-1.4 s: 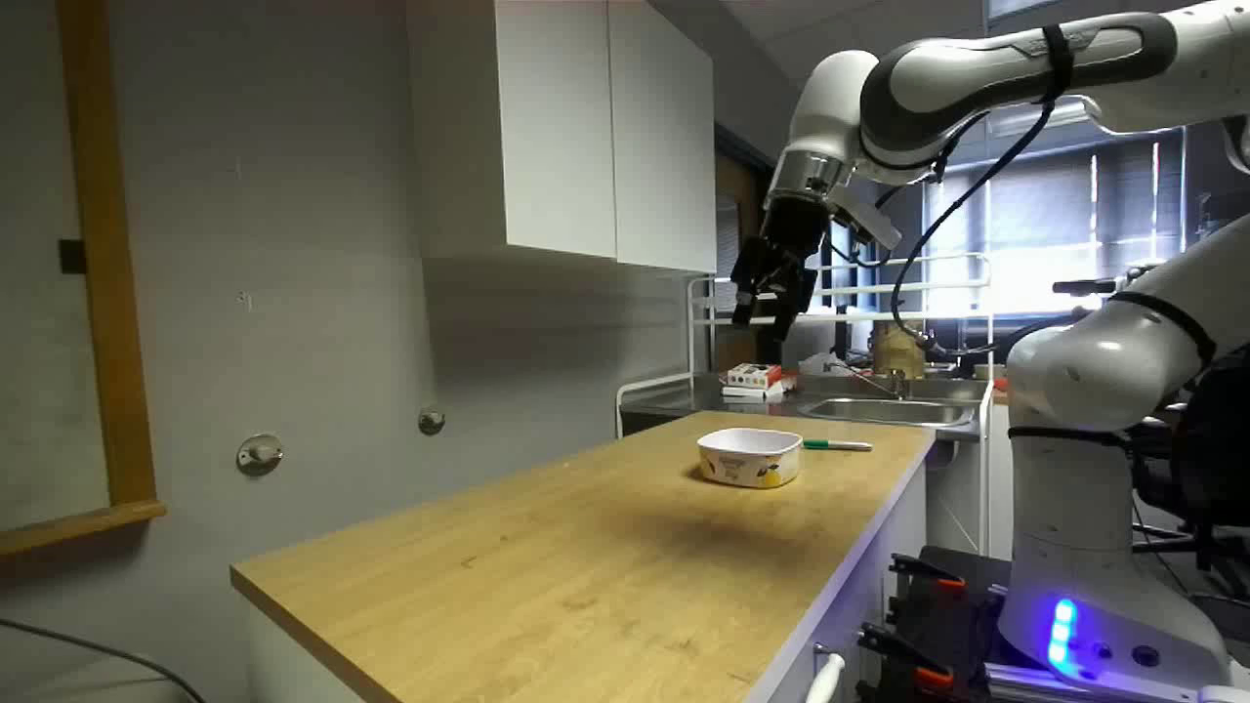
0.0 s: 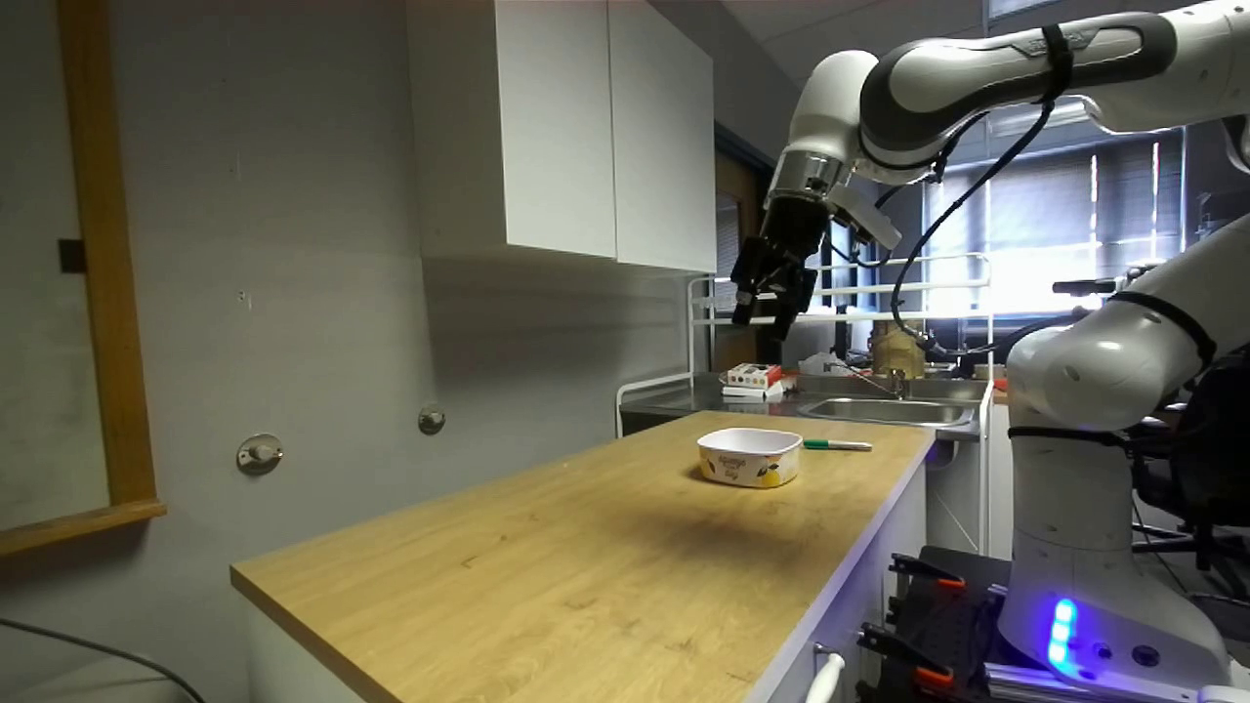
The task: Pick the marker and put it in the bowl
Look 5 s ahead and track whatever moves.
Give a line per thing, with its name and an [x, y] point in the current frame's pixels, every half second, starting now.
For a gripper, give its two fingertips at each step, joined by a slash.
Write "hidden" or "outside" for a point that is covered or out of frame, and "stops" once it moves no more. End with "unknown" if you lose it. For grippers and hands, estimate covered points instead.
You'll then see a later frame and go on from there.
gripper: [773, 337]/[738, 323] [774, 344]/[736, 334] [796, 367]/[753, 364] [824, 394]/[779, 393] [863, 413]/[817, 417] [864, 406]/[821, 411] [843, 426]/[807, 429] [846, 444]/[818, 451] [857, 431]/[832, 441] [853, 421]/[834, 432] [838, 441]/[827, 450]

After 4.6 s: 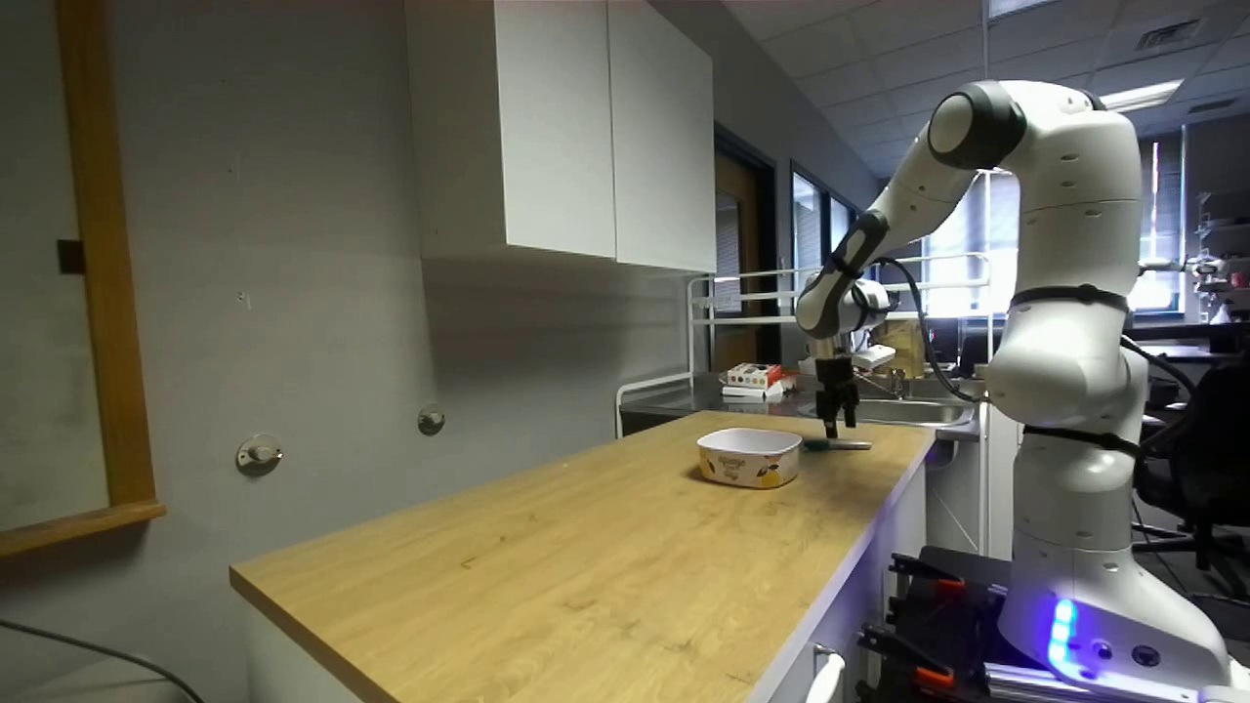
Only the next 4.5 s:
green and white marker: [836, 445] [836, 445] [838, 445] [823, 427] [805, 407] [769, 368] [737, 357] [743, 402] [750, 428] hidden
gripper: [851, 427]/[834, 437] [836, 440]/[826, 449] [834, 444]/[831, 448] [827, 445]/[826, 447] [802, 412]/[797, 414] [770, 357]/[763, 357] [734, 344]/[724, 342] [739, 397]/[729, 397] [748, 422]/[739, 422] [755, 424]/[728, 424]

